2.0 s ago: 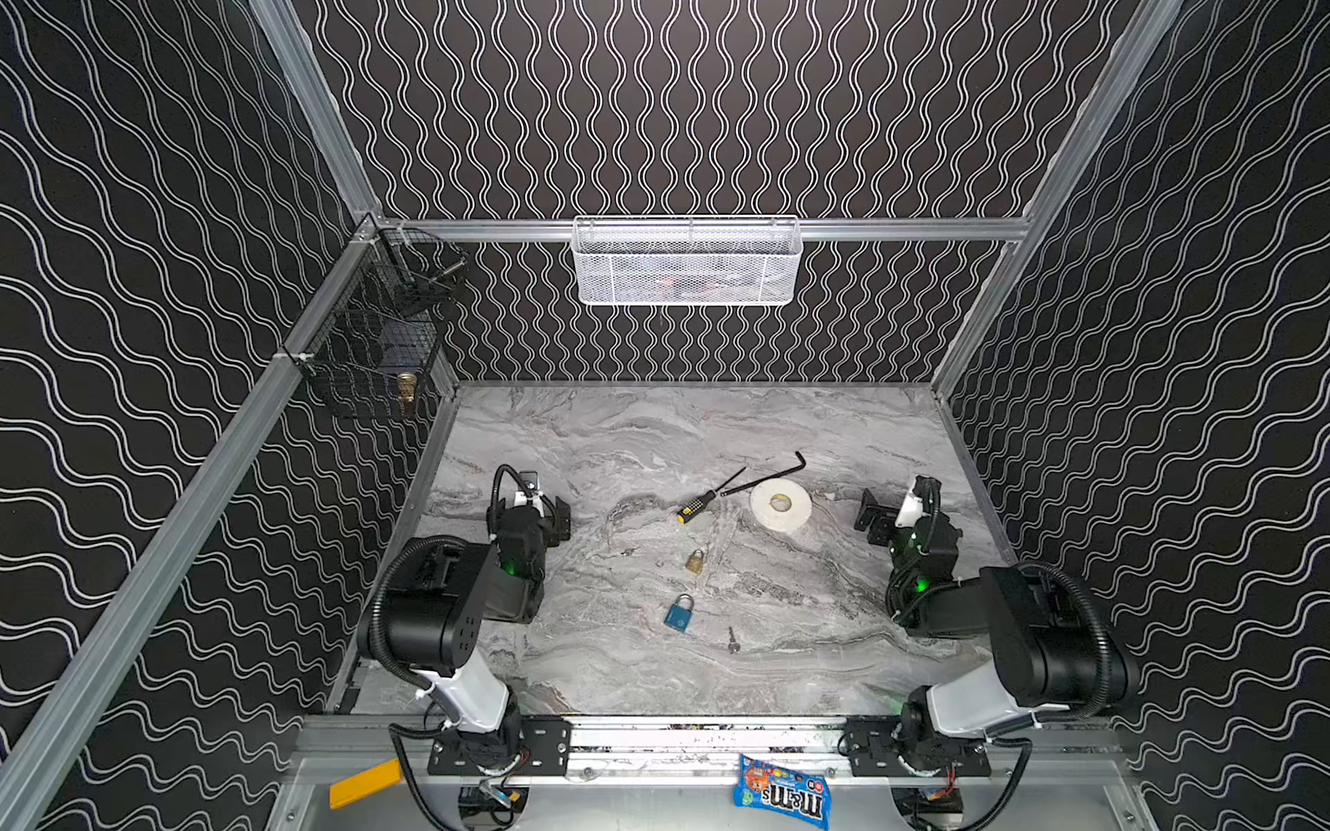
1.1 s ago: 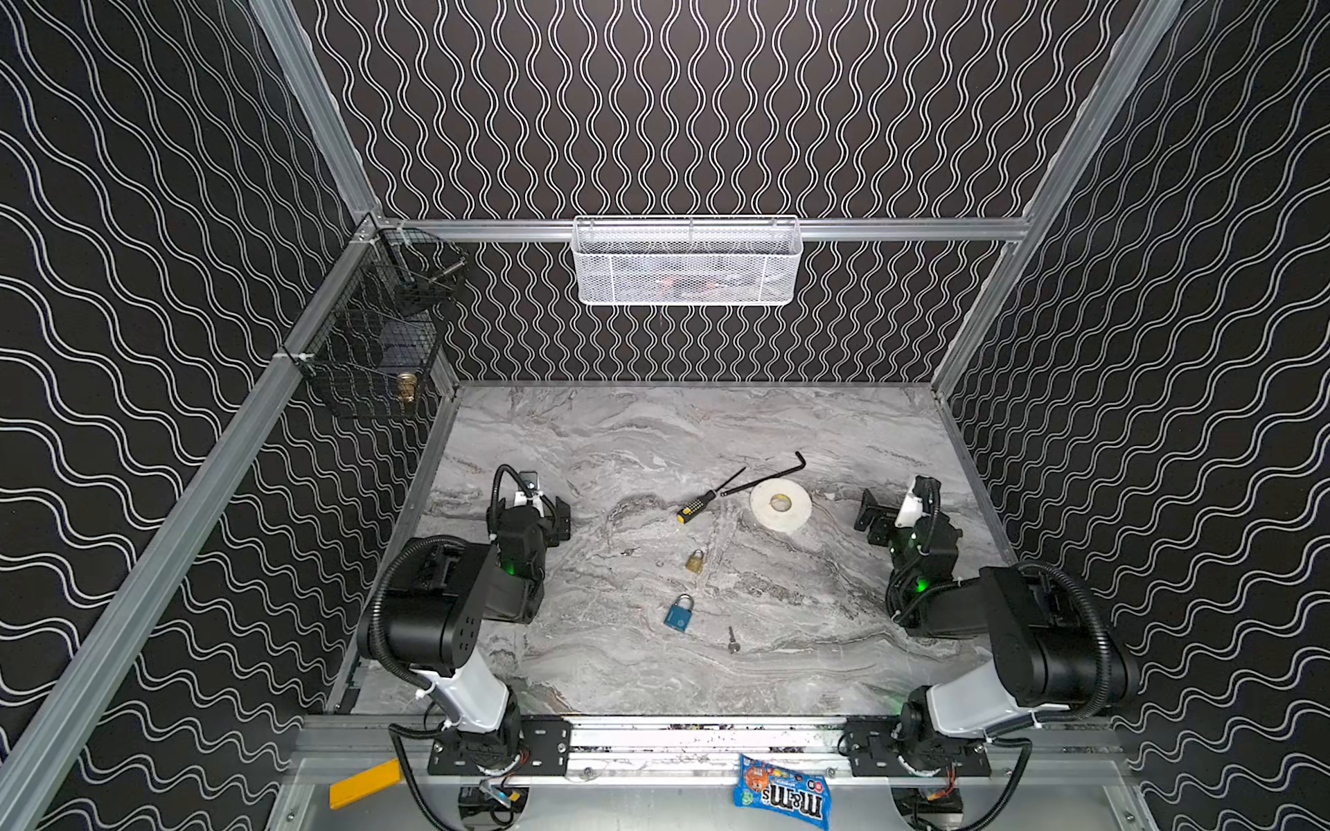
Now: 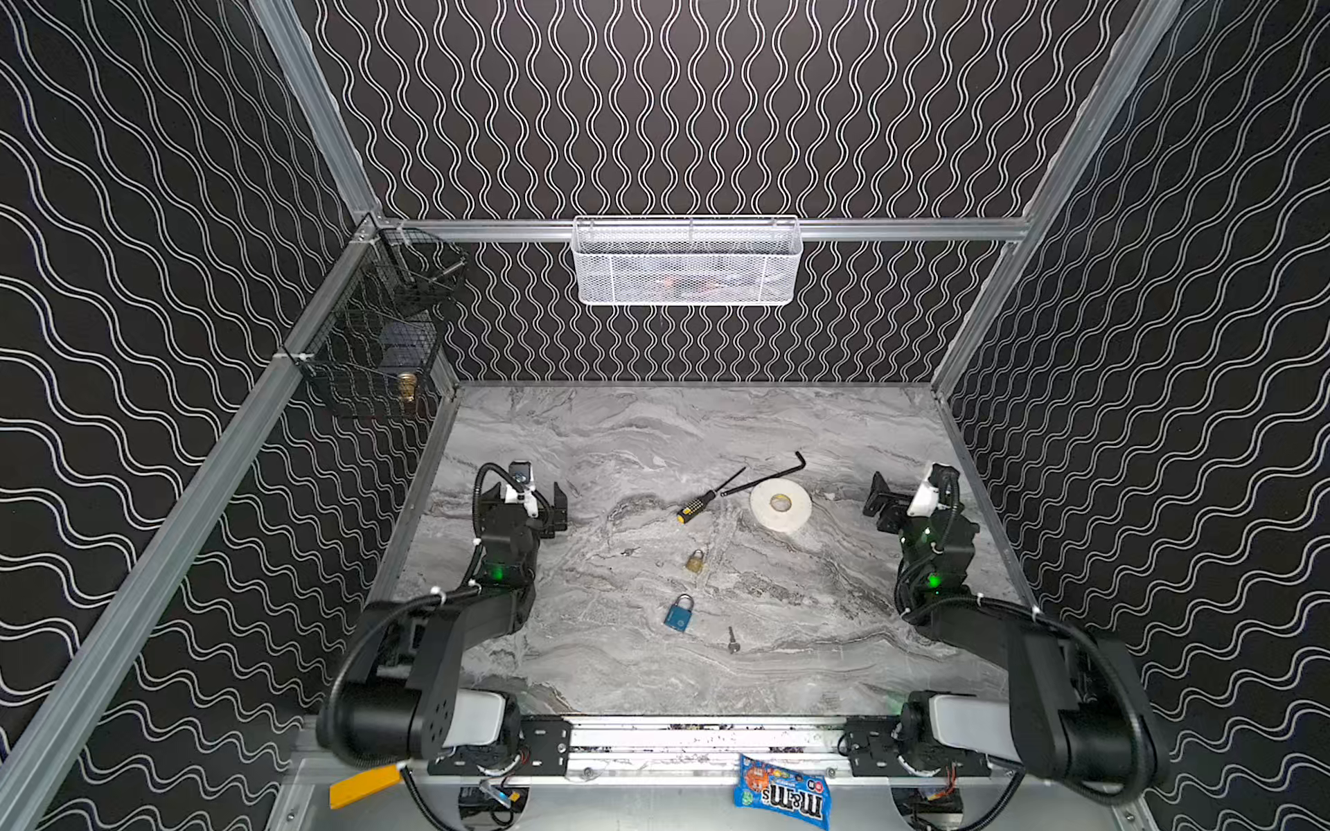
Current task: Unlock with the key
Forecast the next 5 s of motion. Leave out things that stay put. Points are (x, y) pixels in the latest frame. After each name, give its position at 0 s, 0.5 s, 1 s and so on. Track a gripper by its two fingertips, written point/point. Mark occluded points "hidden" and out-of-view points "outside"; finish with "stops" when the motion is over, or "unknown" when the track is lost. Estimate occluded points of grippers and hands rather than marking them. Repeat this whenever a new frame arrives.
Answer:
left gripper: (559, 486)/(532, 486) (532, 470)/(505, 484) (563, 482)/(540, 492) (620, 522)/(592, 524) (643, 564)/(614, 560) (666, 596)/(636, 586) (690, 610)/(665, 600) (688, 610)/(666, 598) (685, 608)/(664, 595) stops
right gripper: (875, 474)/(898, 490) (887, 465)/(908, 474) (850, 486)/(875, 478) (782, 528)/(805, 509) (750, 590)/(763, 561) (735, 641)/(743, 613) (728, 656)/(736, 631) (722, 656)/(733, 632) stops

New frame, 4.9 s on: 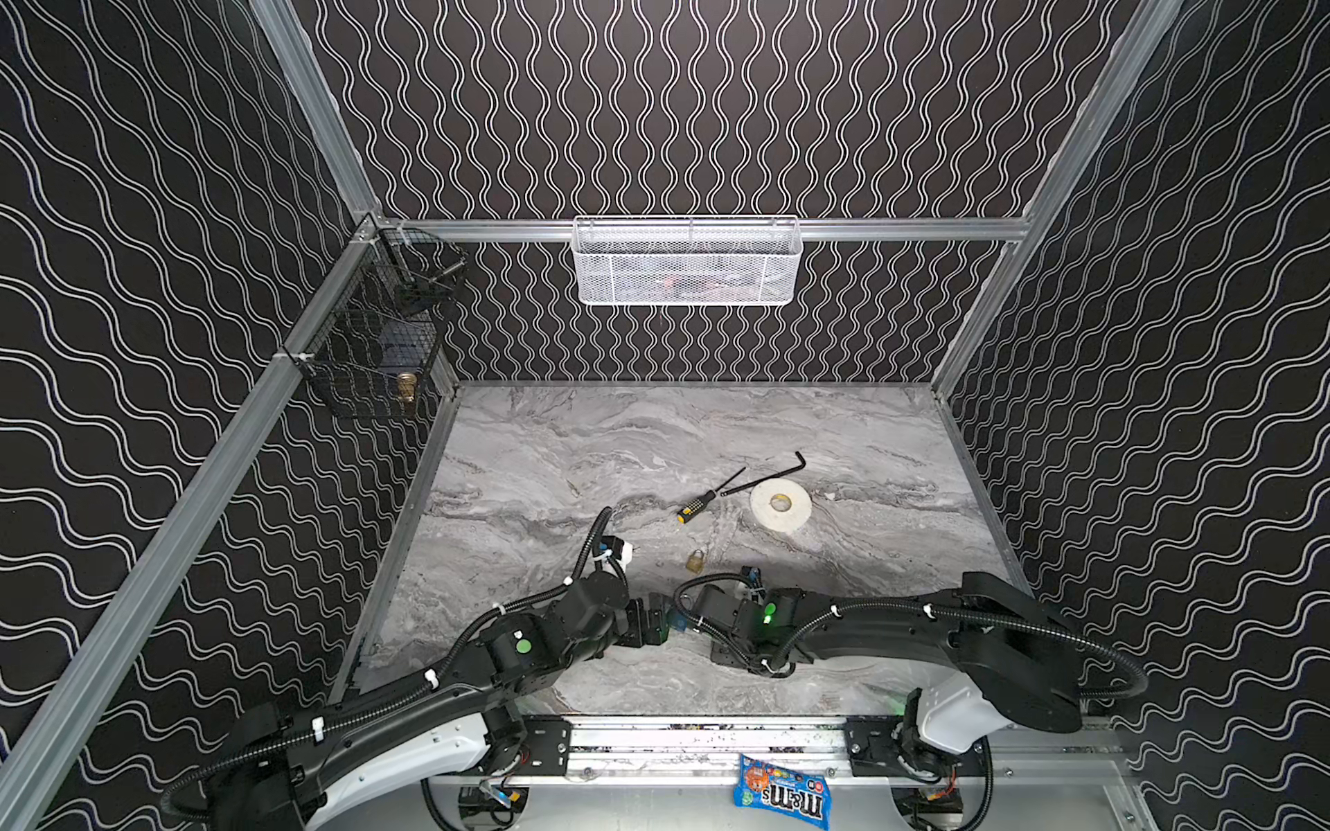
left gripper: (678, 607)/(657, 594) (675, 607)/(655, 594) (686, 584)/(655, 575) (695, 569)/(665, 561) (698, 561)/(671, 553) (692, 558)/(670, 551) (690, 532)/(675, 527) (700, 512)/(691, 507) (718, 507)/(707, 500) (728, 505)/(715, 498) (731, 505)/(715, 497)
right gripper: (719, 654)/(727, 640) (719, 650)/(725, 642) (715, 640)/(719, 632) (701, 610)/(705, 602) (692, 592)/(696, 584) (686, 586)/(690, 578) (704, 565)/(708, 558) (709, 551)/(713, 544) (702, 546)/(706, 540) stops

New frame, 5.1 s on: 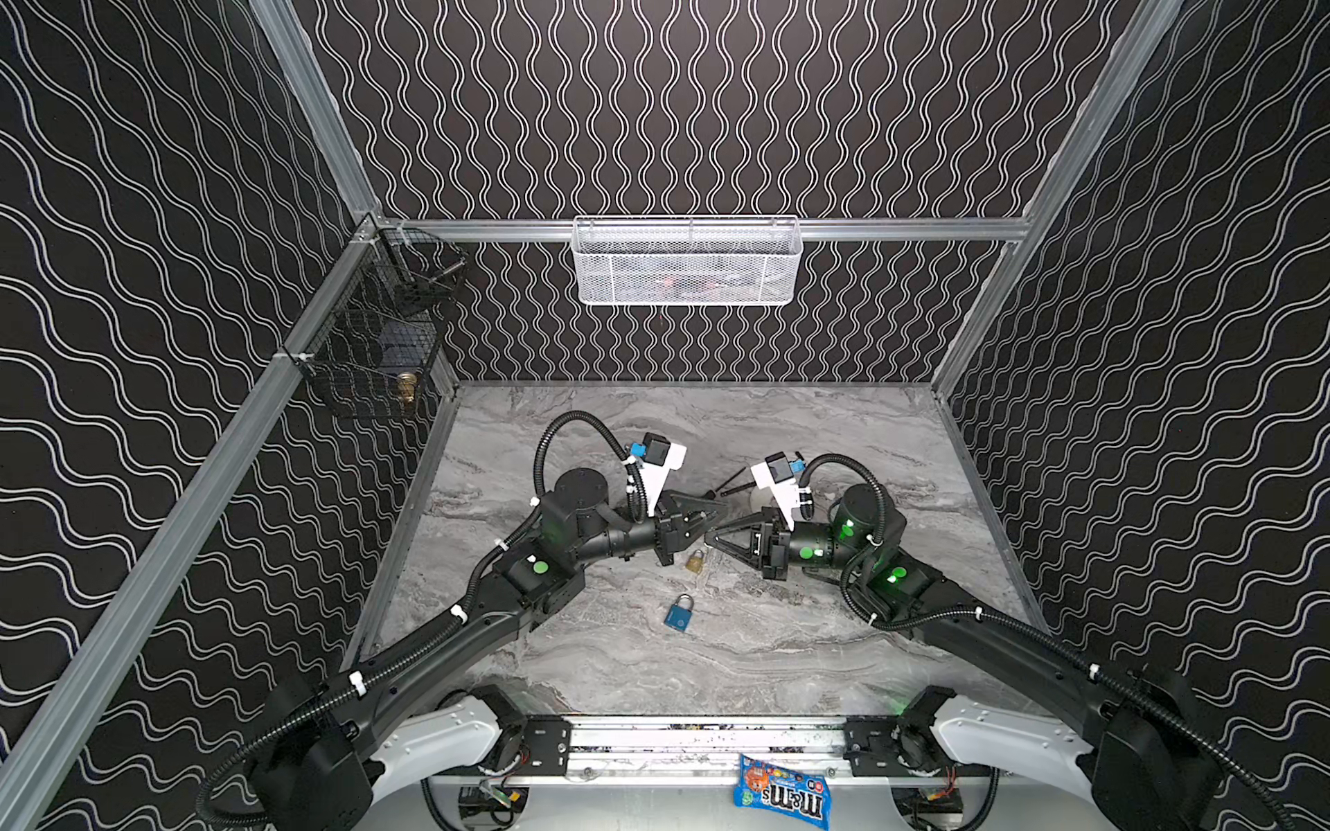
small silver key: (709, 530) (711, 530) (725, 542) (740, 588) (746, 609) stops
left gripper: (731, 505)/(715, 497) (740, 511)/(711, 492) (692, 534)/(663, 526) (690, 588)/(671, 573) (692, 629)/(673, 619) (702, 637)/(644, 629) (706, 637)/(642, 633) (710, 643)/(651, 639) (702, 637)/(653, 638) (692, 633)/(656, 637) (682, 631)/(651, 635)
right gripper: (705, 540)/(709, 534) (706, 540)/(711, 534) (723, 557)/(727, 551) (740, 598)/(744, 592) (746, 617)/(750, 611) stops

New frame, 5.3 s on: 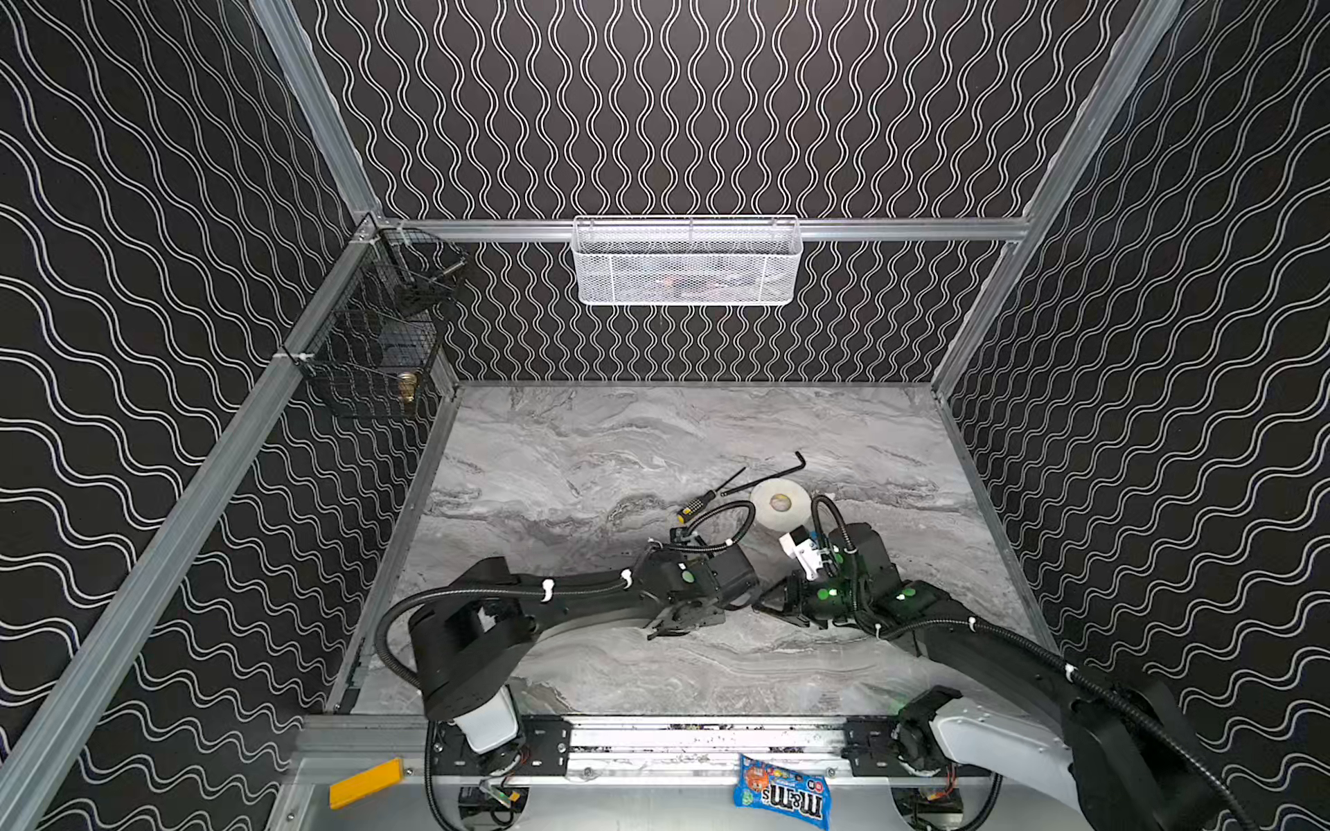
small silver key: (750, 598) (723, 608) (697, 609) hidden hidden hidden hidden hidden hidden hidden hidden
left gripper: (675, 629)/(648, 634) (678, 611)/(658, 612) (679, 595)/(665, 593) (684, 591)/(669, 588) (688, 588)/(673, 583) (688, 585)/(673, 581) (687, 581)/(672, 575) (686, 577)/(672, 571) (687, 575)/(673, 568) stops
right gripper: (750, 607)/(754, 600) (723, 616)/(727, 610) (697, 617)/(701, 611) (691, 607)/(695, 600) (688, 602)/(692, 596) (688, 598)/(692, 592) (688, 594)/(692, 588) (689, 591)/(693, 585) (692, 587)/(696, 580) (690, 581)/(695, 574) (684, 580)/(688, 574)

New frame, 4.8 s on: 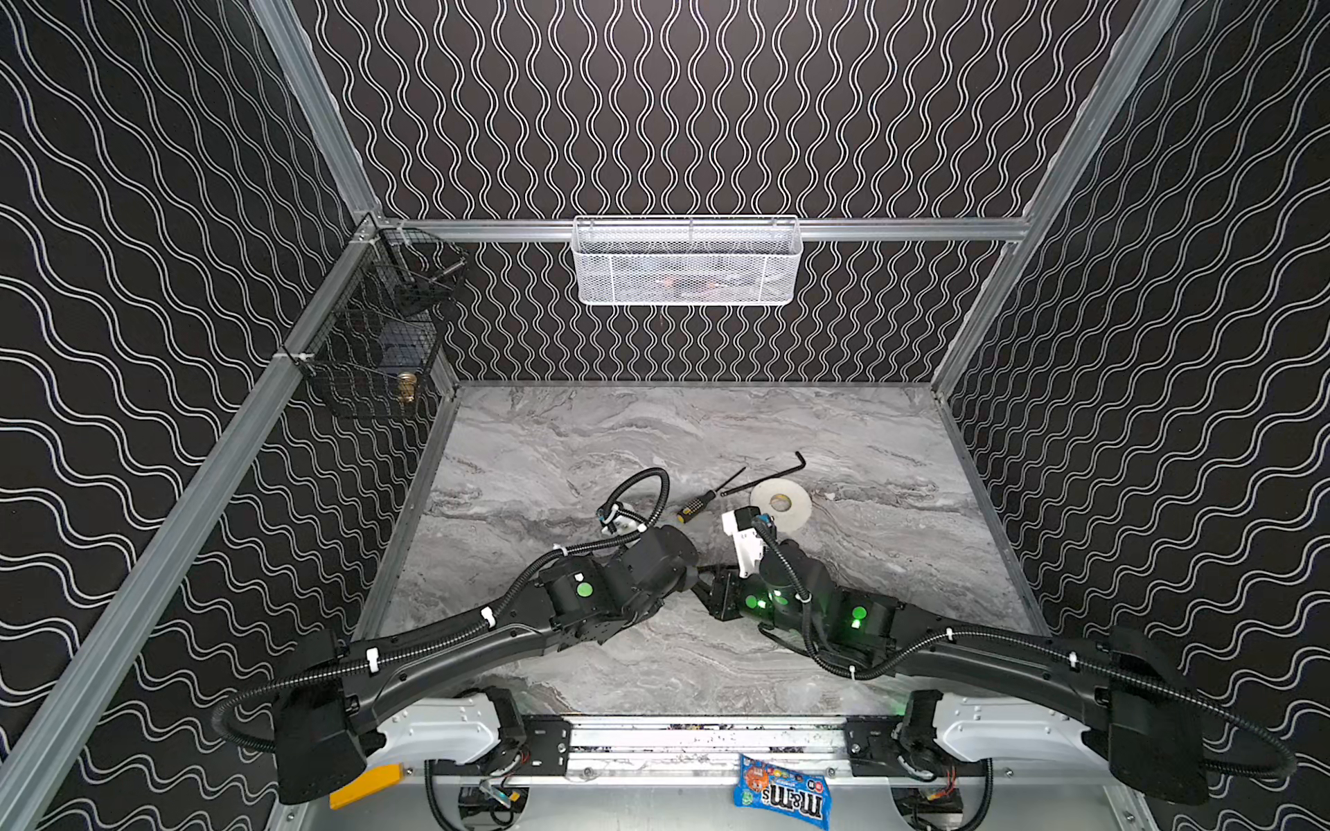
left gripper: (682, 567)/(667, 561) (678, 568)/(663, 562) (679, 565)/(665, 559) (681, 562)/(667, 555) (681, 560)/(666, 554) (680, 558)/(666, 552) (682, 555)/(667, 549) (681, 552)/(667, 545) (680, 549)/(665, 541) (683, 543)/(668, 532) (691, 535)/(674, 522)

